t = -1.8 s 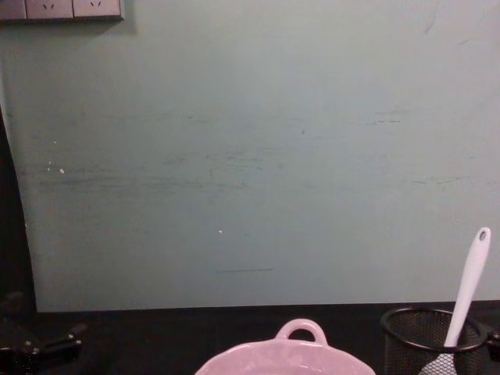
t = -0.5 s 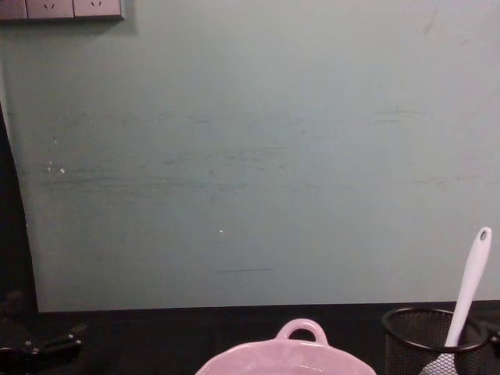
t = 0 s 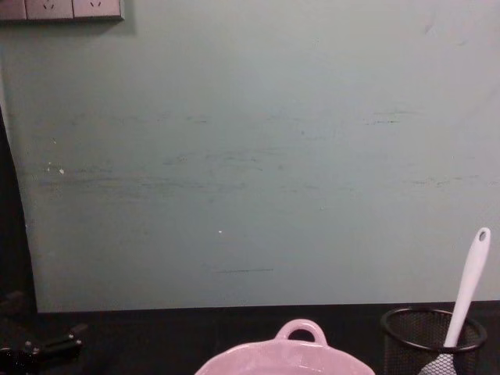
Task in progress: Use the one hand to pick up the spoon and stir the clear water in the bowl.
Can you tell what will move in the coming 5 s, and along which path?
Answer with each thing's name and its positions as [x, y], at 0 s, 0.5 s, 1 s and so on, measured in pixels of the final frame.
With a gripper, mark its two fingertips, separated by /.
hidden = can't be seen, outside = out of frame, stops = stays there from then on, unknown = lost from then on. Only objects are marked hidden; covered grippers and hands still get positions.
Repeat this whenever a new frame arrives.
white spatula: [454, 332] [454, 332] [454, 332] [454, 332] [454, 332] [454, 332] [455, 332] [449, 310] [435, 256] [421, 209] [416, 195]
robot's right gripper: outside [497, 265]/outside [477, 239]/outside [467, 229]/[494, 276] [456, 232]/[485, 267] [451, 227]/[474, 254] [462, 232]/[472, 244] [467, 223]/[471, 226] [445, 168]/[450, 170] [409, 86]/[414, 87] [406, 82]/[411, 83]

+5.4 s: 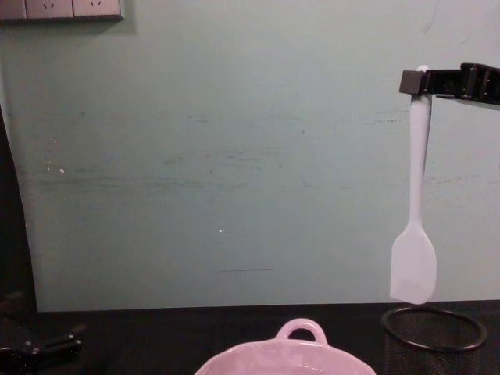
white spatula: [416, 196] [350, 202] [303, 288] [294, 331] [284, 311] [275, 299] [268, 318] [260, 336] [265, 329] [278, 305] [261, 314]
robot's right gripper: [406, 82]/[411, 83] [334, 88]/[339, 89] [284, 174]/[289, 173] [273, 214]/[278, 211] [239, 199]/[244, 198] [275, 191]/[280, 189] [299, 212]/[303, 210] [256, 223]/[261, 221] [222, 216]/[227, 214] [262, 202]/[267, 201] [285, 214]/[289, 212]

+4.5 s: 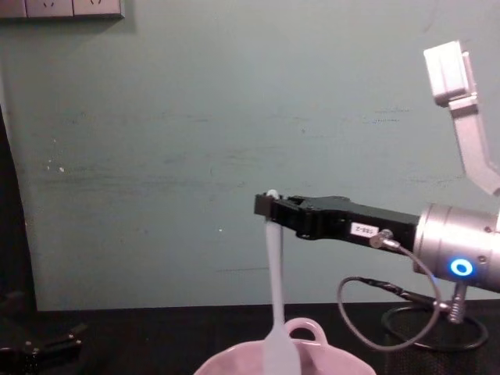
white spatula: [278, 305] [261, 314] [243, 322] [248, 319] [284, 298] [306, 316] [301, 310] [295, 305] [289, 300] [296, 328] [296, 318]
robot's right gripper: [262, 202]/[267, 201] [285, 214]/[289, 212] [234, 219]/[239, 217] [217, 207]/[222, 205] [267, 196]/[272, 195] [283, 209]/[288, 207] [227, 220]/[232, 217] [225, 208]/[230, 206] [275, 197]/[280, 196] [276, 213]/[281, 211] [222, 216]/[228, 214]

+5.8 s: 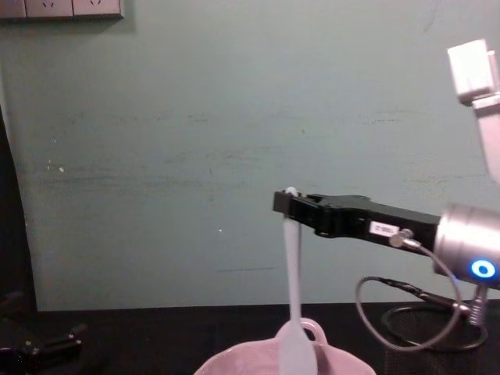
white spatula: [295, 302] [275, 312] [255, 322] [258, 320] [293, 313] [295, 332] [253, 339] [250, 318] [293, 305] [294, 312] [247, 323]
robot's right gripper: [280, 200]/[285, 199] [293, 208]/[297, 206] [239, 223]/[245, 220] [229, 214]/[234, 212] [279, 202]/[284, 200] [280, 220]/[285, 218] [216, 223]/[221, 221] [221, 208]/[226, 206] [284, 199]/[289, 198] [274, 215]/[280, 214] [205, 220]/[211, 218]

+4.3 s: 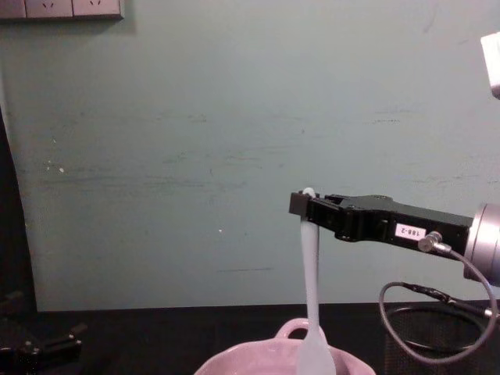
white spatula: [312, 307] [266, 318] [242, 322] [302, 278] [346, 191] [404, 199] [425, 269] [437, 297] [446, 313] [447, 319] [448, 326]
robot's right gripper: [295, 202]/[300, 200] [225, 233]/[230, 231] [210, 210]/[216, 209] [292, 177]/[297, 176] [341, 71]/[347, 71] [408, 90]/[414, 91] [435, 161]/[441, 163] [453, 198]/[458, 202] [466, 218]/[470, 222] [472, 219]/[488, 235] [488, 229]/outside

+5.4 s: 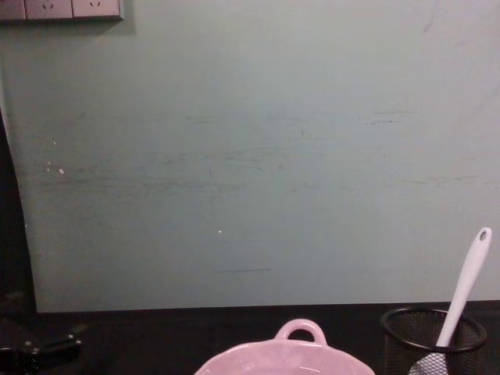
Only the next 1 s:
robot's right gripper: outside [498, 309]/outside [485, 321]/outside

